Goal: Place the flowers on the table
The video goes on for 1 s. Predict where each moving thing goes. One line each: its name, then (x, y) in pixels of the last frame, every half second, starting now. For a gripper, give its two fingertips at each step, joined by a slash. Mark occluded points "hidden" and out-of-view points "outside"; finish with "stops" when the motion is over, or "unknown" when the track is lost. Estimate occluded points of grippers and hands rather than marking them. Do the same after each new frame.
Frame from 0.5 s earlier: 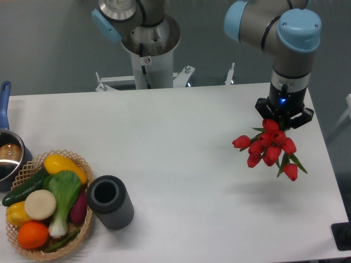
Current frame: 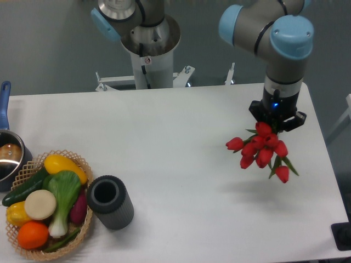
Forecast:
red tulip bouquet: (263, 149) (230, 164) (212, 180)
black robot gripper: (271, 129)/(277, 131) (238, 142)/(247, 146) (215, 150)/(233, 158)

